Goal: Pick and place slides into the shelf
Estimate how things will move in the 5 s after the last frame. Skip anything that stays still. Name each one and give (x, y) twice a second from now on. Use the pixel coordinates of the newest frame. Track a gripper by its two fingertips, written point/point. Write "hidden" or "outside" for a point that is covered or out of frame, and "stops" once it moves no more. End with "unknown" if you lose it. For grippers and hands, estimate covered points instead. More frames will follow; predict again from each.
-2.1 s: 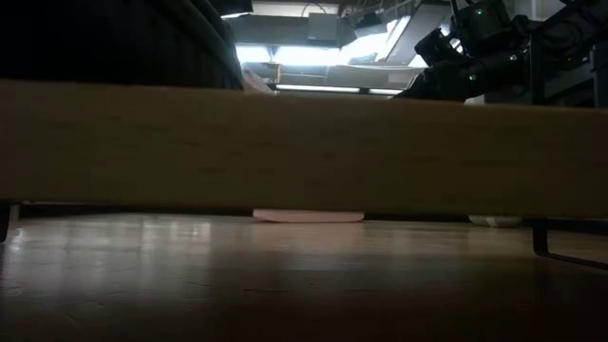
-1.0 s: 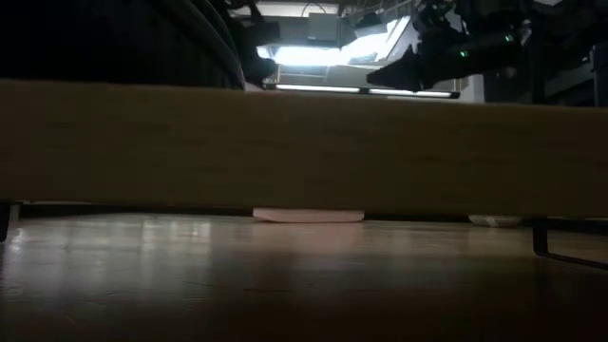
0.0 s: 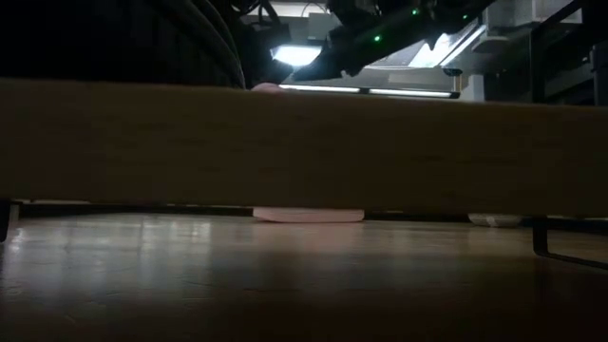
pink slide sandal: (282, 112) (283, 112) (283, 117) (285, 117) (285, 117) (285, 117) (287, 120) (289, 123) (302, 89) (321, 49) (338, 19)
left gripper: (293, 69)/(274, 97) (293, 69)/(274, 97) (292, 67)/(275, 100) (292, 67)/(275, 100) (290, 66)/(279, 98) (288, 64)/(284, 96) (287, 60)/(286, 95) (280, 43)/(288, 85) outside outside outside
right gripper: (284, 79)/(295, 83) (284, 96)/(306, 106) (294, 97)/(312, 108) (295, 96)/(310, 105) (295, 96)/(310, 105) (295, 96)/(310, 105) (300, 100)/(312, 108) (305, 104)/(315, 110) (317, 66)/(329, 76) outside outside

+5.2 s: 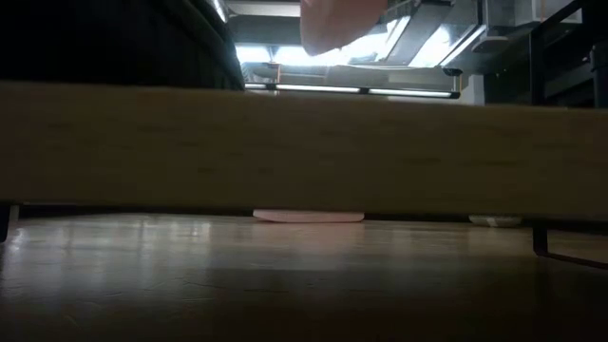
pink slide sandal: (344, 10) (345, 12) (347, 14) (361, 28) (368, 40) (370, 39) (358, 35) (345, 33) (339, 33) (386, 26) (404, 24)
wooden shelf with black metal frame: (304, 152) (304, 152) (304, 152) (304, 152) (303, 153) (301, 149) (300, 148) (300, 148) (300, 148) (298, 142) (297, 140)
right gripper: outside outside outside outside (432, 5)/(456, 33) (432, 5)/(456, 33) (425, 1)/(449, 30) (416, 3)/(440, 32) (410, 8)/(430, 37) outside outside

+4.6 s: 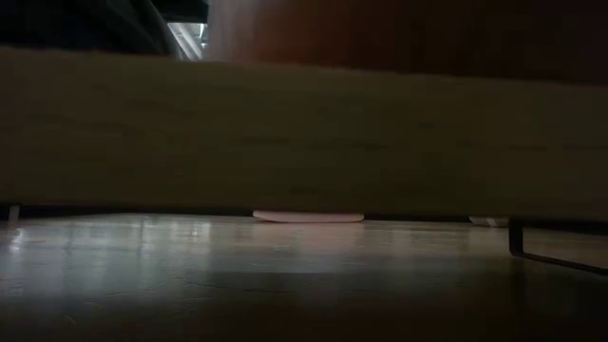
pink slide sandal: (404, 24) (404, 24) (404, 24) (404, 24) (404, 24) (396, 24) (380, 24) stops

